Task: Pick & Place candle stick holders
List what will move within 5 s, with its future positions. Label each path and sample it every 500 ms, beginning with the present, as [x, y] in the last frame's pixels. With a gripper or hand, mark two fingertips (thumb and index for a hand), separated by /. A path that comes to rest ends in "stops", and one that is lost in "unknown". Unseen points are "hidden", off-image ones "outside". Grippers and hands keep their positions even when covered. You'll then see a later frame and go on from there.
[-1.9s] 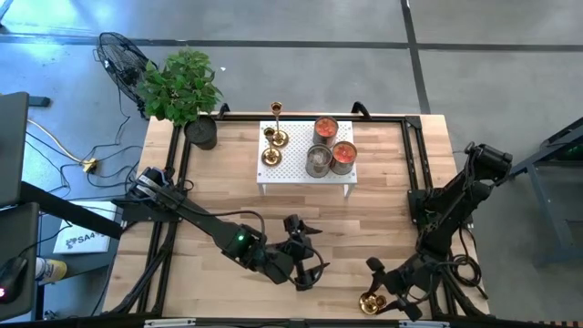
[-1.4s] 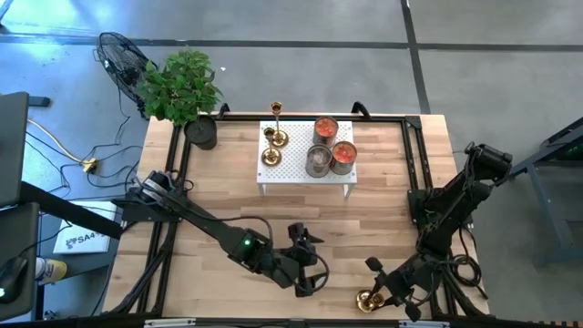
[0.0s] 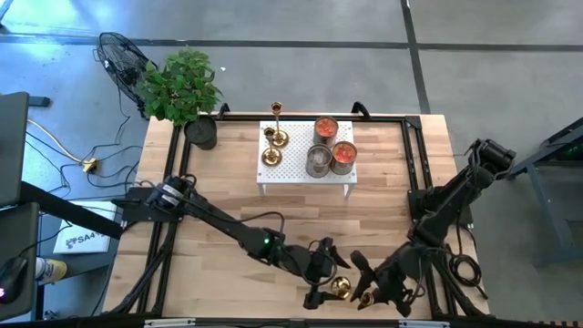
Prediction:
brass candlestick holder: [351, 292] [343, 283] [337, 277] [335, 274] [334, 270] [333, 267] [328, 247] [315, 220] [298, 198] [280, 176] [273, 169]
robot's left gripper: [350, 269]/[344, 300] [350, 274]/[342, 304] [352, 261]/[348, 292] [349, 270]/[348, 278] [348, 273]/[348, 274] [345, 273]/[345, 274] [351, 257]/[351, 257] [322, 185]/[322, 185] [299, 140]/[299, 140] [277, 148]/[277, 149] [276, 156]/[277, 156]
robot's right gripper: [357, 308]/[352, 303] [348, 300]/[343, 294] [342, 292]/[337, 287] [340, 290]/[335, 284] [338, 288]/[332, 279] [351, 303]/[338, 283] [405, 316]/[393, 293] outside/[405, 307] outside/[407, 308] [418, 326]/[405, 306] [407, 322]/[394, 301]

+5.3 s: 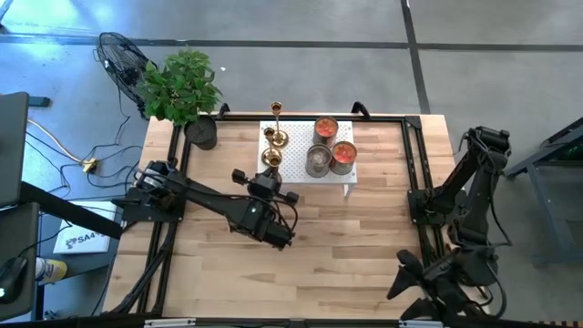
brass candlestick holder: [272, 171] [277, 188] [281, 204] [288, 188] [289, 175] [272, 178] [271, 182] [273, 176] [275, 170] [277, 165] [281, 164]
robot's left gripper: [277, 160]/[277, 160] [276, 154]/[277, 154] [290, 192]/[290, 192] [326, 189]/[327, 189] [294, 161]/[295, 161] [276, 165]/[276, 165] [274, 168]/[275, 168] [274, 160]/[274, 160] [273, 154]/[274, 154] [280, 152]/[281, 153] [288, 149]/[290, 149]
robot's right gripper: [402, 320]/[389, 300] [398, 319]/[384, 298] [398, 318]/[384, 298] [397, 319]/[382, 300] [401, 322]/[386, 303] [401, 322]/[386, 302] [397, 319]/[382, 300] [388, 313]/[373, 294] stops

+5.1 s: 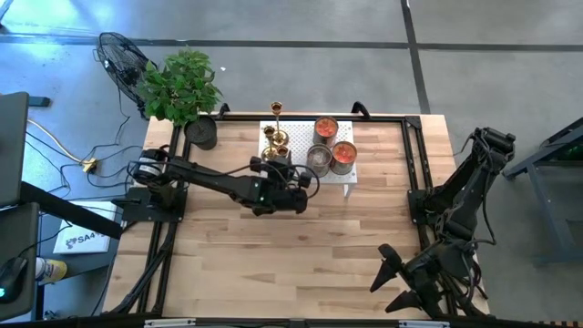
robot's left gripper: [288, 149]/[290, 149] [288, 149]/[290, 150] [294, 152]/[295, 153] [295, 149]/[297, 150] [295, 149]/[297, 150] [296, 150]/[297, 150] [296, 151]/[300, 153] [292, 148]/[305, 155] [291, 150]/[305, 157] [292, 177]/[306, 187] [279, 238]/[287, 253]

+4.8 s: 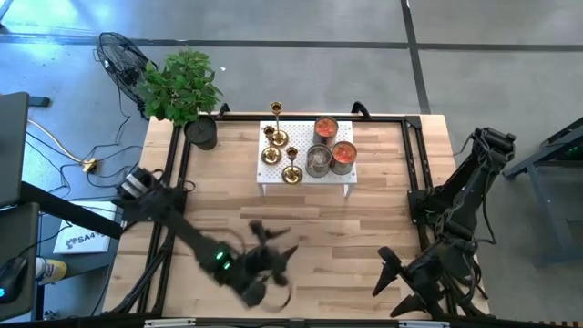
robot's left gripper: [292, 226]/[299, 242] [279, 250]/[285, 266] [289, 270]/[291, 288] [270, 244]/[271, 245] [195, 138]/[196, 138] [212, 171]/[212, 171] [228, 207]/[228, 207] [229, 221]/[229, 221] [232, 224]/[232, 224] [238, 221]/[238, 221] [238, 221]/[238, 221]
robot's right gripper: [391, 317]/[374, 297] [381, 308]/[367, 286] [362, 289]/[352, 265] [392, 253]/[391, 251] [434, 138]/[434, 138] [405, 179]/[405, 179] [396, 216]/[396, 216] [395, 226]/[395, 226] [386, 226]/[386, 226] [380, 220]/[380, 220] [378, 212]/[378, 212]

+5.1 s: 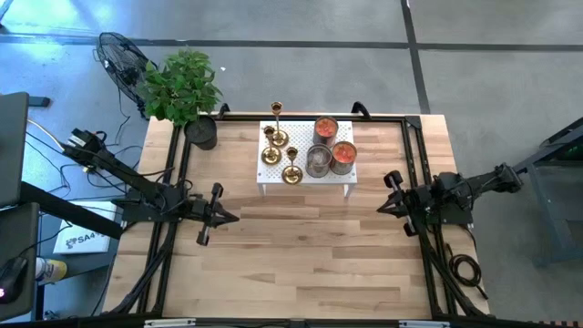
robot's left gripper: [239, 221]/[239, 221] [240, 213]/[240, 213] [232, 211]/[232, 211] [226, 209]/[226, 209] [222, 221]/[222, 221] [225, 214]/[225, 214] [225, 214]/[225, 214] [227, 202]/[227, 202] stops
robot's right gripper: [377, 211]/[377, 211] [376, 210]/[376, 210] [376, 208]/[376, 208] [374, 202]/[374, 202] [369, 200]/[369, 200] [368, 193]/[368, 193] [374, 194]/[374, 194] [368, 189]/[368, 189] [366, 184]/[366, 184] stops

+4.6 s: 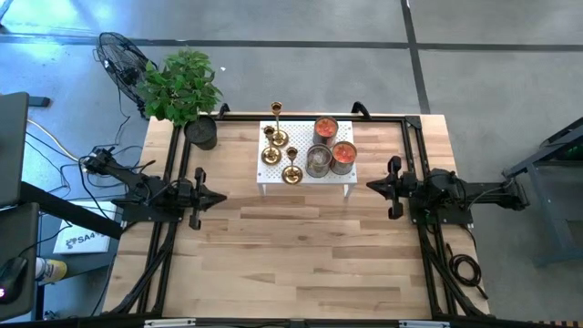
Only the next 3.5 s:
human hand: outside outside outside [0, 292]/[8, 278] [0, 279]/[6, 266] stops

